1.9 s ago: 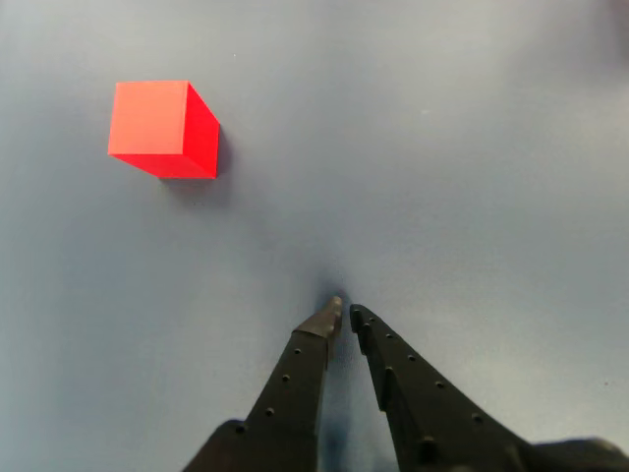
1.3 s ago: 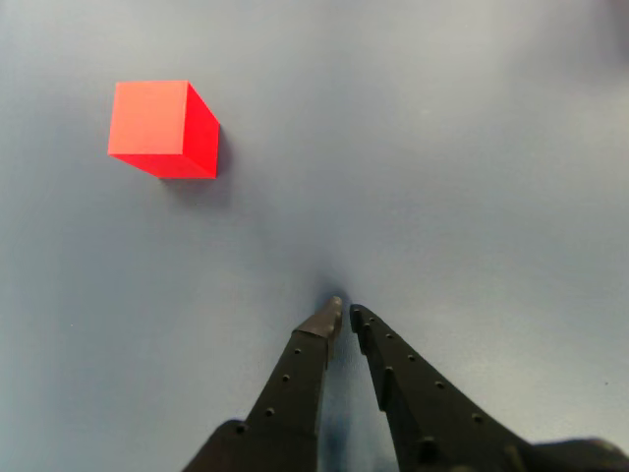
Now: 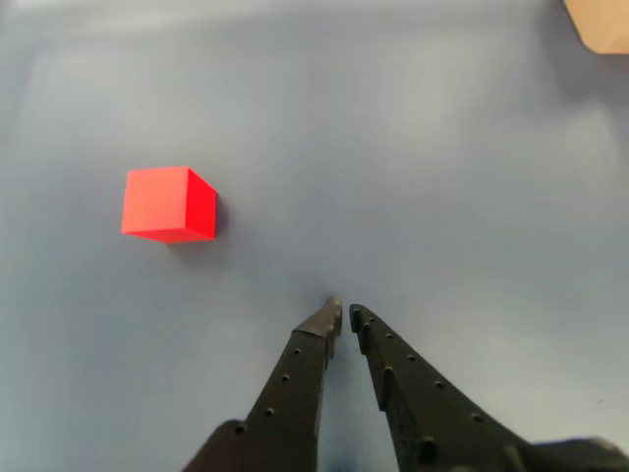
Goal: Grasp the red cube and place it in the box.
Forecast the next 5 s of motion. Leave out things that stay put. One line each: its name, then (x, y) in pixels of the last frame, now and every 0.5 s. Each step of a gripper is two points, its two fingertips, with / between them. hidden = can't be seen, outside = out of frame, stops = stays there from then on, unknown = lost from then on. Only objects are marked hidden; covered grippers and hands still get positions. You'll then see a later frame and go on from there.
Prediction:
red cube: (170, 206) (237, 254) (287, 256) (308, 249) (314, 254) (317, 282) (298, 291) (280, 306) (276, 313) (294, 312) (312, 310)
black gripper: (337, 299)/(355, 307) (336, 299)/(355, 307) (319, 298)/(354, 307) (281, 296)/(354, 307) (218, 302)/(354, 307) (161, 315)/(354, 307) (141, 321)/(354, 307) (140, 322)/(354, 307) (140, 322)/(354, 307) (142, 321)/(354, 307) (146, 320)/(355, 307)

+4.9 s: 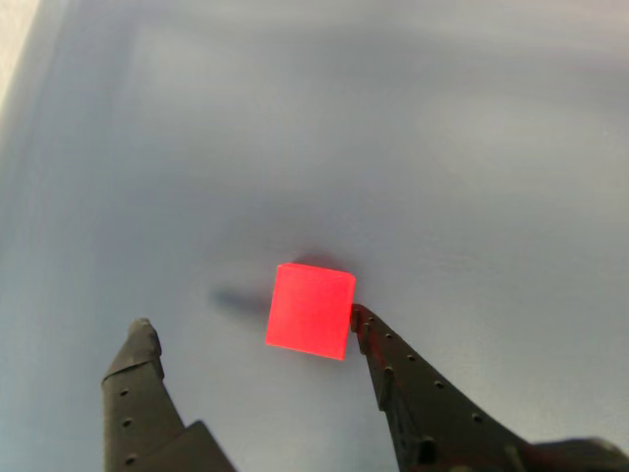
black gripper: (143, 321)/(355, 307) (156, 317)/(355, 307) (169, 313)/(356, 307) (268, 296)/(357, 307) stops

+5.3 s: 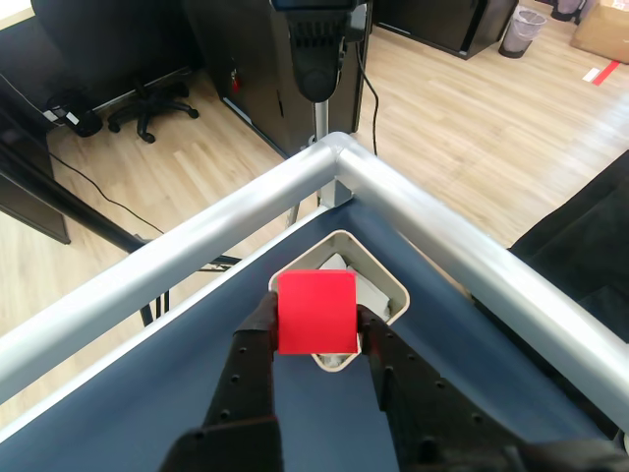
red cube: (317, 311) (317, 311) (317, 311) (316, 314) (313, 319) (331, 320) (335, 321) (332, 312) (360, 280) (458, 233) (551, 195)
black gripper: (272, 294)/(360, 307) (272, 294)/(360, 307) (272, 294)/(360, 307) (262, 295)/(358, 307) (245, 297)/(355, 307) (173, 313)/(355, 307) (156, 317)/(355, 307) (251, 300)/(355, 307) (324, 298)/(355, 307) (336, 299)/(355, 307) (336, 299)/(355, 307)

